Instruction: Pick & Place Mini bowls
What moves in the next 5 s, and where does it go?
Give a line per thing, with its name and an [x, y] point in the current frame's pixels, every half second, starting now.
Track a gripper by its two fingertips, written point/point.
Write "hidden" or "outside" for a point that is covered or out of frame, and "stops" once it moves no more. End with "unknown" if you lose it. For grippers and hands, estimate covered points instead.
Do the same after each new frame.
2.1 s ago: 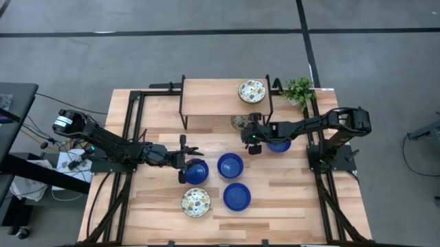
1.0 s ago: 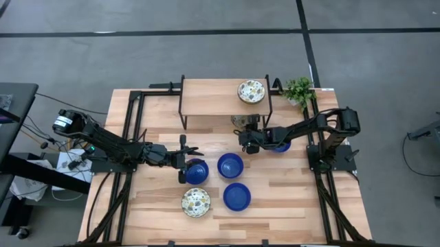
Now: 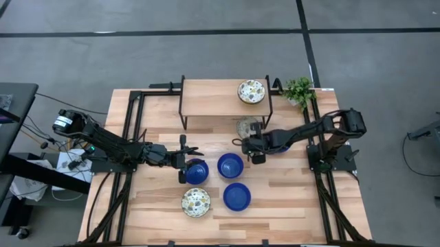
white patterned mini bowl: [247, 127] [250, 133] [252, 137] [252, 139] [253, 121] [254, 104] [255, 86] [252, 85] [250, 87] stops
robot's left gripper: [205, 155]/[205, 160] [205, 155]/[205, 160] [205, 155]/[205, 160] [205, 155]/[205, 160] [205, 155]/[205, 160] [204, 161]/[204, 166] [203, 165]/[203, 170] stops
robot's right gripper: [250, 141]/[250, 141] [253, 145]/[253, 145] [256, 149]/[256, 149] [258, 152]/[258, 152] [256, 130]/[256, 130] [259, 106]/[259, 106] [257, 100]/[257, 100] [252, 98]/[252, 98] [254, 99]/[254, 98] stops

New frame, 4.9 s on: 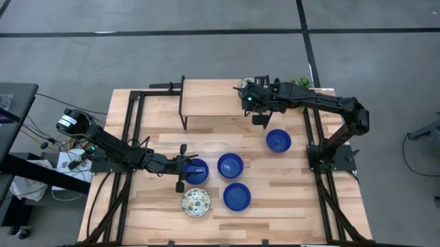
robot's left gripper: [204, 167]/[203, 172] [204, 167]/[203, 172] [202, 171]/[201, 177] [201, 172]/[201, 177] [197, 194]/[194, 199] [209, 205]/[207, 210] [202, 213]/[201, 218] [206, 211]/[205, 216] stops
robot's right gripper: [253, 102]/[253, 96] [257, 98]/[257, 91] [251, 119]/[253, 113] [248, 146]/[249, 139] [248, 162]/[248, 156] [245, 172]/[245, 166] [249, 183]/[248, 177] stops

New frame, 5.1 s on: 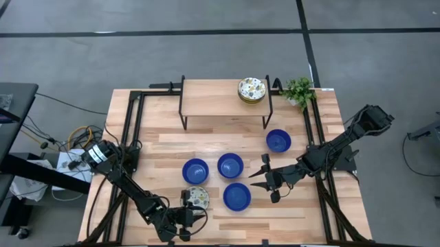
white patterned mini bowl: [195, 200] [195, 198] [195, 196] [195, 193] [197, 193] [201, 196] [208, 198] [217, 198] [219, 187] [219, 183] [220, 181]
robot's left gripper: [205, 210]/[205, 215] [203, 208]/[203, 213] [203, 205]/[203, 210] [203, 203]/[203, 208] [203, 205]/[203, 207] [205, 208]/[205, 210] [213, 212]/[213, 213] [221, 211]/[221, 213] [226, 196]/[226, 198] stops
robot's right gripper: [250, 184]/[249, 178] [250, 184]/[249, 178] [250, 184]/[249, 178] [250, 184]/[249, 178] [250, 184]/[249, 178] [250, 184]/[249, 178] [250, 184]/[248, 178] [248, 187]/[247, 180] [233, 175]/[233, 168] [227, 177]/[228, 171] [225, 170]/[227, 164]

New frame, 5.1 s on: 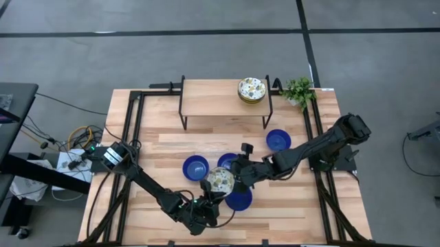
white patterned mini bowl: [221, 181] [220, 181] [220, 180] [221, 180] [221, 179] [221, 179] [224, 181] [225, 183] [225, 170] [236, 125] [251, 79]
robot's left gripper: [226, 193]/[226, 195] [226, 193]/[226, 194] [226, 192]/[226, 193] [226, 192]/[227, 193] [227, 192]/[227, 193] [227, 191]/[227, 193] [228, 192]/[228, 193] [228, 193]/[228, 195] [222, 200]/[222, 201] [209, 185]/[209, 186] [209, 183]/[210, 185]
robot's right gripper: [227, 168]/[228, 162] [228, 169]/[229, 163] [227, 170]/[228, 163] [229, 172]/[230, 166] [227, 170]/[228, 165] [227, 169]/[228, 167] [228, 168]/[228, 168] [228, 169]/[228, 169] [227, 162]/[227, 162] [240, 108]/[240, 108] [265, 71]/[265, 71]

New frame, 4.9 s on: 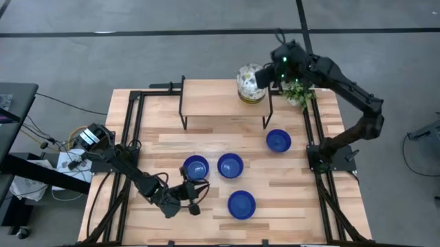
white patterned mini bowl: [251, 78] [252, 81] [252, 85] stops
robot's left gripper: [209, 182]/[210, 184] [210, 185]/[210, 187] [210, 185]/[210, 187] [210, 185]/[210, 187] [210, 185]/[210, 187] [210, 185]/[210, 187] [210, 185]/[210, 186] [210, 185]/[210, 186] [210, 186]/[210, 187] [210, 192]/[210, 194] [210, 187]/[210, 190]
robot's right gripper: [263, 72]/[263, 72] [263, 74]/[263, 74] [263, 80]/[263, 80] [263, 82]/[264, 81] [262, 82]/[265, 81] [264, 78]/[267, 78] [265, 79]/[267, 78] [267, 75]/[270, 74] [273, 71]/[276, 70] [260, 111]/[261, 109] [261, 150]/[261, 147]

